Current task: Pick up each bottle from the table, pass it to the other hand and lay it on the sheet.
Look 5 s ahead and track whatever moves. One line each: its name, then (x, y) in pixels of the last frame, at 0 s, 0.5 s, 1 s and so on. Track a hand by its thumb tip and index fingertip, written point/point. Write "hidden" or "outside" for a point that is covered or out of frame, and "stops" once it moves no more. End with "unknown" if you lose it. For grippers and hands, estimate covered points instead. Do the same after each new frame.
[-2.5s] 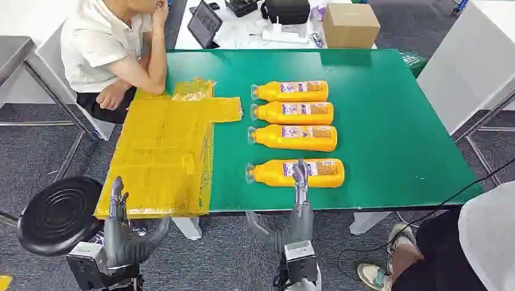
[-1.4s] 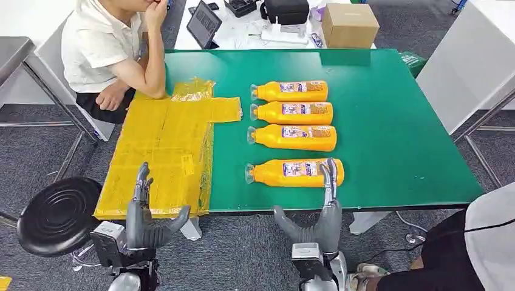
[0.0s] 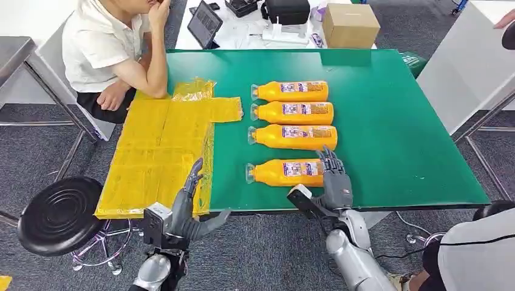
orange detergent bottle: (296, 173) (296, 171) (296, 168) (295, 167) (295, 166) (285, 163) (268, 160) (230, 174) (212, 181) (210, 182) (208, 181)
left robot hand: (229, 211)/(200, 158) (237, 204)/(210, 152) (239, 200)/(213, 149) (240, 199)/(214, 149) (240, 198)/(214, 148) (234, 198)/(210, 151) (225, 198)/(203, 157) (230, 199)/(207, 158) (232, 197)/(211, 157) (228, 194)/(216, 163) (224, 193)/(213, 165)
right robot hand: (310, 199)/(318, 150) (307, 190)/(312, 147) (304, 184)/(308, 144) (303, 182)/(307, 148) (304, 181)/(307, 151) (293, 183)/(298, 153) (273, 189)/(284, 154) (244, 206)/(249, 166) (229, 215)/(230, 173) (226, 215)/(227, 173) (228, 220)/(229, 176)
seated person's hand, image left: (154, 6)/(163, 0) (147, 8)/(153, 2) (134, 14)/(133, 9) (128, 21)/(124, 17) (128, 23)/(123, 20) stops
human hand with controller on the right: (513, 42)/(495, 27) (513, 39)/(494, 25) (513, 50)/(494, 37) (514, 50)/(501, 37) (514, 42)/(506, 34) outside outside outside outside outside outside

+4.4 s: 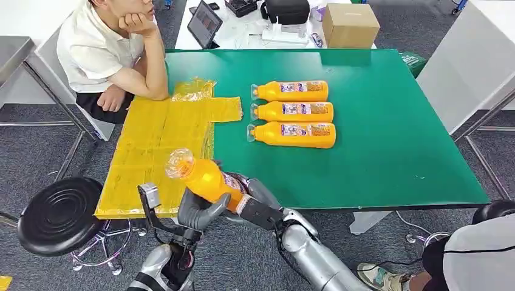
orange detergent bottle: (210, 182) (210, 182) (199, 176) (162, 166) (172, 166) (170, 166) (164, 166) (163, 166) (179, 170) stops
orange detergent bottle: (293, 134) (293, 134) (293, 134) (293, 134) (293, 134) (293, 134) (293, 134) (293, 134) (293, 134) (293, 134) (299, 147)
left robot hand: (229, 194)/(216, 162) (227, 195)/(217, 166) (215, 185)/(196, 160) (180, 179)/(148, 158) (179, 183)/(179, 150) (177, 182)/(184, 149) (176, 183)/(177, 145) (177, 184)/(177, 142) (208, 187)/(211, 142) (230, 170)/(221, 122) (222, 175)/(197, 128)
right robot hand: (226, 215)/(227, 173) (224, 218)/(229, 175) (241, 228)/(230, 178) (270, 240)/(275, 190) (272, 234)/(271, 182) (277, 227)/(275, 179) (278, 221)/(277, 177) (276, 220)/(275, 177) (279, 219)/(280, 177) (283, 228)/(286, 184) (291, 224)/(310, 178)
seated person's hand, image left: (125, 22)/(120, 19) (125, 22)/(120, 19) (125, 22)/(120, 19) (125, 22)/(120, 19) (125, 22)/(120, 19) (125, 22)/(120, 19) (126, 23)/(122, 21) (126, 23)/(122, 21) (129, 22)/(125, 18) (129, 18)/(125, 13) (240, 120)/(239, 130)
human hand with red bracelet on the left: outside outside outside (510, 47)/(497, 39) (403, 60)/(390, 63) (360, 72)/(347, 78) (362, 70)/(350, 78) (414, 31)/(403, 31) (478, 6)/(467, 8) outside outside

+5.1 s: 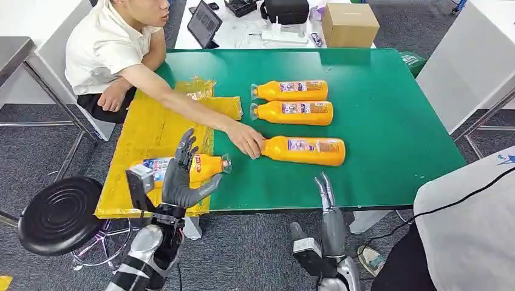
orange detergent bottle: (179, 170) (179, 169) (175, 158) (184, 125) (192, 93) (196, 80) stops
orange detergent bottle: (300, 150) (302, 166) (302, 166) (302, 166) (302, 166) (300, 164) (299, 164) (299, 160) (290, 158) (278, 149) (272, 142)
left robot hand: (220, 176)/(192, 129) (188, 184)/(152, 144) (189, 183)/(150, 142) (194, 180)/(157, 138) (199, 177)/(163, 134) (210, 174)/(176, 129) (219, 177)/(191, 131) (222, 177)/(195, 130) (223, 176)/(195, 129) (217, 178)/(188, 134) (212, 181)/(187, 140)
right robot hand: (293, 223)/(315, 177) (323, 217)/(344, 178) (334, 204)/(353, 165) (328, 196)/(345, 154) (323, 189)/(336, 143) (315, 184)/(322, 137) (311, 181)/(316, 142) (313, 177)/(323, 145) (309, 181)/(316, 149) (294, 179)/(303, 147) (283, 175)/(295, 144)
seated person's hand, image left: (262, 140)/(262, 154) (266, 149)/(263, 166) (206, 152)/(212, 167) (169, 97)/(171, 104) (132, 41)/(129, 41) (113, 27)/(105, 25) stops
human hand with controller on the right: outside (490, 22)/(473, 6) (487, 14)/(471, 1) (463, 25)/(445, 11) (440, 37)/(420, 22) (422, 50)/(402, 37) (412, 55)/(400, 38) (414, 50)/(402, 35) (448, 38)/(435, 24) (489, 61)/(475, 47) outside

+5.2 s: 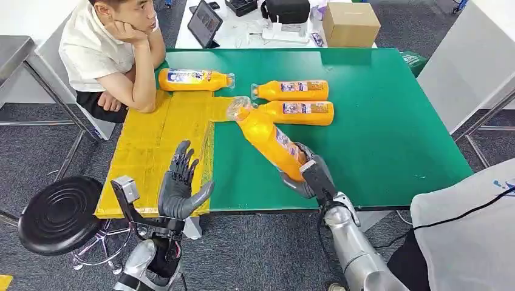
orange detergent bottle: (271, 141) (205, 172) (204, 170) (201, 174) (195, 181) (192, 180) (189, 178) (192, 172) (195, 165) (197, 163) (198, 168)
left robot hand: (212, 182)/(188, 141) (217, 195)/(196, 154) (222, 196)/(206, 146) (220, 191)/(202, 143) (212, 194)/(201, 161) (208, 192)/(197, 160) (205, 190)/(193, 160) (203, 185)/(197, 154) (200, 180)/(201, 148) (199, 180)/(204, 144) (201, 184)/(206, 144)
right robot hand: (282, 174)/(295, 143) (225, 207)/(230, 167) (223, 214)/(233, 172) (223, 215)/(233, 177) (220, 219)/(228, 178) (224, 221)/(225, 175) (227, 224)/(223, 172) (237, 221)/(235, 170) (247, 219)/(246, 169) (251, 218)/(251, 168) (247, 220)/(246, 169)
human hand with red bracelet on the left: outside outside outside outside outside outside outside outside outside (415, 70)/(399, 75) (435, 67)/(419, 73)

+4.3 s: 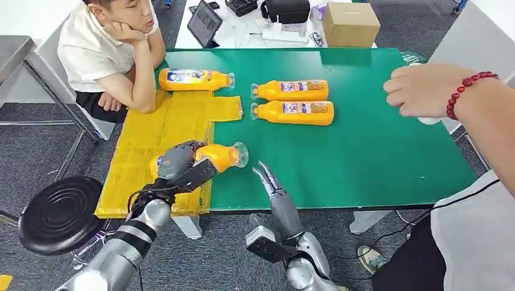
orange detergent bottle: (197, 162) (197, 166) (198, 170) (197, 171) (196, 171) (197, 170) (198, 170) (194, 158) (187, 140) (181, 101) (182, 94)
orange detergent bottle: (294, 113) (294, 113) (294, 113) (294, 113) (294, 113) (295, 114) (302, 139) (306, 160) (305, 166) (304, 170) (304, 170)
left robot hand: (199, 178)/(203, 144) (200, 182)/(205, 144) (201, 187)/(207, 144) (203, 189)/(204, 143) (204, 189)/(197, 140) (202, 186)/(185, 132) (197, 180)/(173, 125) (195, 177)/(167, 124) (193, 176)/(164, 127) (193, 175)/(163, 129) (197, 173)/(169, 126)
right robot hand: (253, 217)/(253, 168) (248, 219)/(248, 169) (244, 221)/(243, 169) (245, 226)/(245, 174) (249, 233)/(251, 182) (255, 233)/(257, 183) (260, 228)/(268, 178) (275, 217)/(286, 170) (297, 205)/(308, 161) (319, 192)/(328, 153) (328, 187)/(334, 145)
seated person's hand, image left: (109, 31)/(101, 28) (109, 31)/(102, 28) (110, 32)/(103, 29) (113, 31)/(106, 27) (117, 28)/(111, 24) (214, 79)/(211, 86) (268, 135)/(264, 146) (255, 146)/(253, 157) (228, 130)/(231, 143) (207, 94)/(212, 105) (89, 22)/(80, 17)
human hand with red bracelet on the left: (407, 71)/(391, 76) (427, 68)/(411, 74) (447, 65)/(431, 72) outside outside outside outside outside outside outside outside
human hand with controller on the right: outside outside outside outside outside outside outside outside outside (498, 10)/(484, 0) (470, 24)/(453, 8)

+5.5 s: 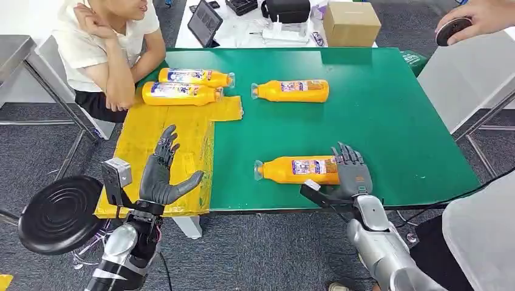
orange detergent bottle: (304, 170) (303, 169) (301, 168) (295, 167) (275, 164) (246, 166) (203, 176) (192, 175) (190, 172) (187, 170) (164, 169)
left robot hand: (202, 172)/(175, 125) (202, 170)/(175, 123) (201, 174)/(173, 127) (198, 182)/(170, 136) (205, 197)/(181, 151) (212, 204)/(191, 159) (221, 199)/(200, 155) (219, 195)/(201, 153) (215, 190)/(199, 152) (211, 185)/(198, 150) (192, 182)/(175, 150)
right robot hand: (327, 190)/(332, 148) (323, 187)/(330, 154) (323, 190)/(327, 157) (319, 197)/(324, 161) (297, 194)/(304, 158) (270, 195)/(278, 158) (237, 202)/(239, 162) (229, 206)/(229, 161) (228, 210)/(225, 160) (227, 213)/(221, 159) (242, 231)/(248, 183)
seated person's hand, image left: (87, 11)/(78, 5) (103, 19)/(94, 14) (104, 29)/(96, 25) (100, 34)/(91, 30) (98, 34)/(89, 29) (98, 33)/(89, 28) (101, 32)/(92, 27) (100, 31)/(90, 27) (97, 31)/(88, 27) (95, 31)/(85, 27) (93, 31)/(84, 27)
human hand with controller on the right: (448, 43)/(436, 31) (438, 56)/(425, 43) (452, 39)/(435, 33) (488, 28)/(464, 25) (496, 83)/(475, 71) (501, 125)/(483, 108) (503, 152)/(485, 132) (503, 161)/(485, 141) (502, 167)/(484, 147) (501, 172)/(483, 153) outside

